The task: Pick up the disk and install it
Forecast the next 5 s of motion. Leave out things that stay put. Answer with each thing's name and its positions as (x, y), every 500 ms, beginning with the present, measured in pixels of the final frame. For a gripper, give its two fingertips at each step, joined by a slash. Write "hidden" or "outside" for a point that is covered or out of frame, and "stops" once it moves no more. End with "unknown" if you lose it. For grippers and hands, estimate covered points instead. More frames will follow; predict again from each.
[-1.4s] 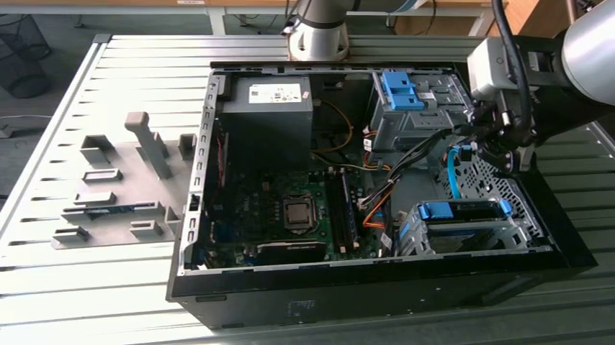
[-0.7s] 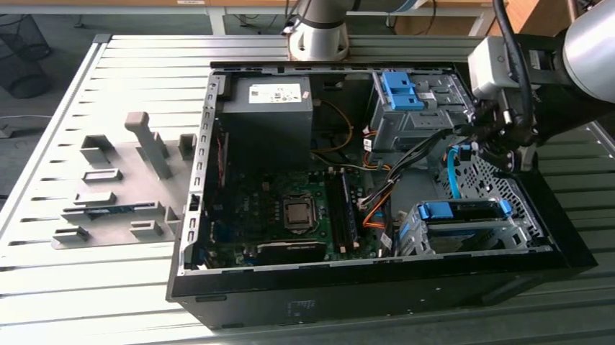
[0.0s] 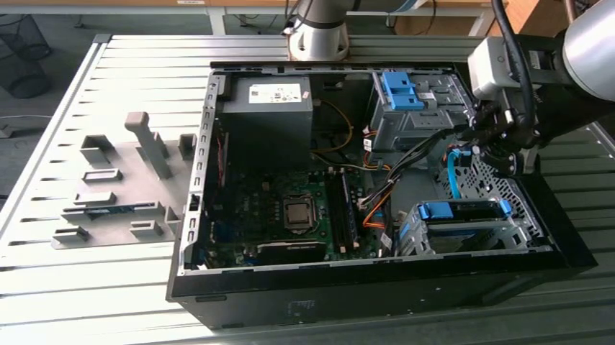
gripper: (467, 136)/(468, 146) (468, 139)/(469, 150) (469, 144)/(471, 154) (470, 150)/(472, 160) (471, 152)/(473, 162) (472, 155)/(474, 165) stops

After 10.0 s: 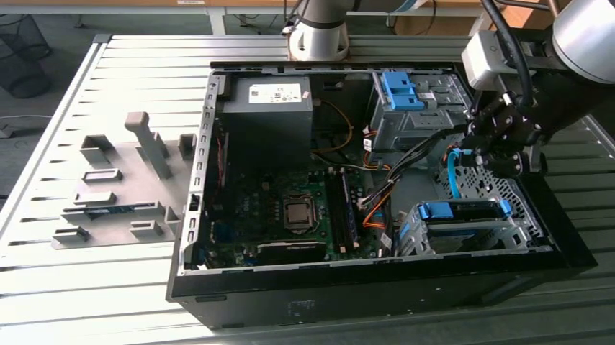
gripper: (468, 146)/(472, 161) (467, 144)/(471, 159) (466, 143)/(470, 157) (463, 142)/(466, 157) (461, 141)/(464, 156) (458, 137)/(462, 152) stops

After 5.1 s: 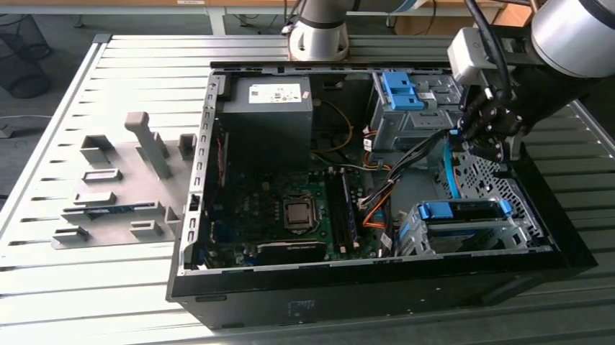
gripper: (458, 142)/(459, 146) (461, 140)/(462, 144) (465, 138)/(466, 142) (465, 138)/(466, 142) (465, 135)/(467, 145) (466, 136)/(468, 145) (466, 136)/(469, 145) (469, 136)/(472, 145) stops

